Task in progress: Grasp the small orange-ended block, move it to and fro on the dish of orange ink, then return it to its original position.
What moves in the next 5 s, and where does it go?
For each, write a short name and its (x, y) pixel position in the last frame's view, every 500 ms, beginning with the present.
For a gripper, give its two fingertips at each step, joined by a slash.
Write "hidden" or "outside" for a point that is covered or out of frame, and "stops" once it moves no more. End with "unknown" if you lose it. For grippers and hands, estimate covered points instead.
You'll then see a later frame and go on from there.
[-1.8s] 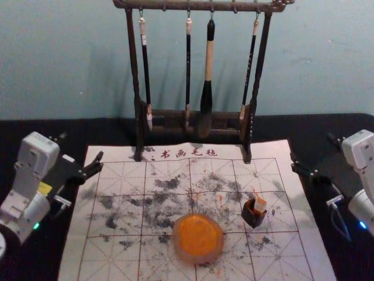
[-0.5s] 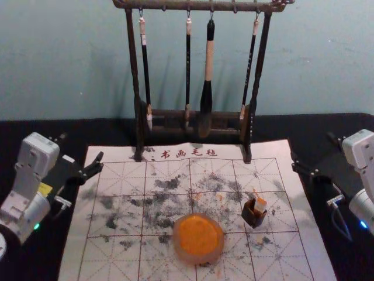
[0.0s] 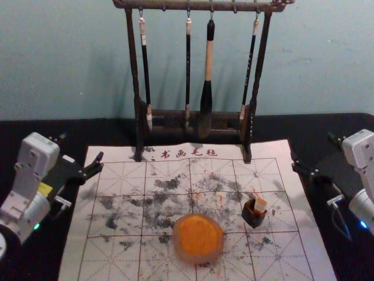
robot's right gripper: (294, 152)/(328, 134) (291, 147)/(325, 126) (270, 188)/(297, 159) (257, 209)/(282, 179) (255, 214)/(278, 186) (252, 214)/(275, 187) (250, 213)/(273, 187) (252, 212)/(275, 186) (252, 210)/(272, 188) (258, 204)/(267, 194) (263, 201)/(265, 198)

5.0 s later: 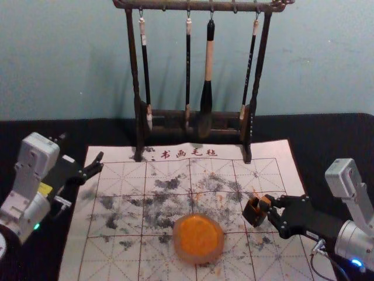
small orange ink block: (261, 208) (260, 208) (259, 206) (262, 192) (254, 184) (229, 208) (212, 229) (205, 238) (201, 237) (198, 234) (200, 225)
robot's right gripper: (263, 201)/(265, 198) (262, 201)/(265, 199) (260, 199)/(262, 196) (266, 185)/(268, 182) (259, 173)/(261, 170) (230, 199)/(232, 195) (211, 223)/(212, 219) (204, 230)/(206, 226) (200, 232)/(202, 228) (196, 226)/(197, 221) (199, 218)/(200, 214)

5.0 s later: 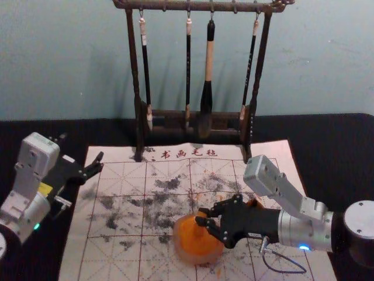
small orange ink block: (200, 225) (208, 226) (204, 237) (201, 234) (202, 226) (208, 225) (205, 233) (199, 236) (198, 228) (206, 220) (210, 230)
robot's right gripper: (199, 218)/(200, 214) (206, 218)/(207, 214) (202, 228)/(204, 224) (198, 227)/(199, 223) (200, 217)/(201, 213) (206, 215)/(208, 211) (204, 227)/(205, 222) (197, 228)/(198, 224) (195, 220)/(197, 216) (204, 211)/(206, 207) (208, 221)/(209, 217)

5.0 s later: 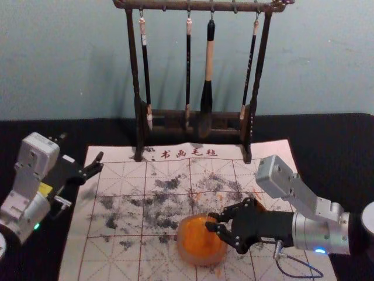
small orange ink block: (210, 230) (204, 238) (204, 230) (204, 223) (205, 225) (207, 229) (207, 233) (201, 233) (200, 229) (206, 222) (216, 212)
robot's right gripper: (208, 221)/(209, 217) (202, 230)/(204, 226) (198, 226)/(199, 222) (200, 215)/(202, 211) (208, 212)/(210, 208) (211, 220)/(212, 216) (204, 224)/(206, 220) (199, 226)/(200, 221) (198, 221)/(199, 217) (203, 215)/(204, 211) (213, 203)/(214, 199)

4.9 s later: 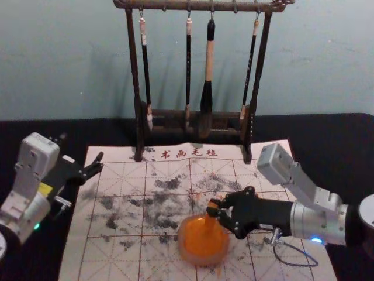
small orange ink block: (211, 215) (238, 200) (259, 188) (260, 196) (260, 202) (258, 207) stops
robot's right gripper: (209, 207)/(211, 204) (236, 183)/(238, 179) (260, 179)/(262, 176) (262, 187)/(264, 183) (260, 194)/(263, 191) (257, 200)/(259, 197) (255, 203)/(257, 200) (256, 203)/(258, 200) (252, 206)/(258, 196) (247, 212)/(262, 189) (245, 216)/(265, 187)

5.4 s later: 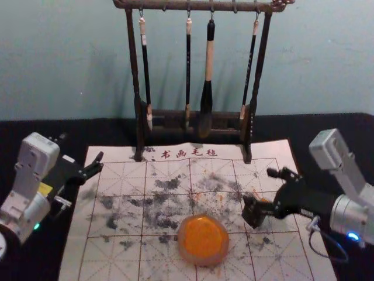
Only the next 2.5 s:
robot's right gripper: (246, 199)/(268, 172) (271, 151)/(304, 132) (288, 179)/(323, 165) (292, 183)/(326, 170) stops

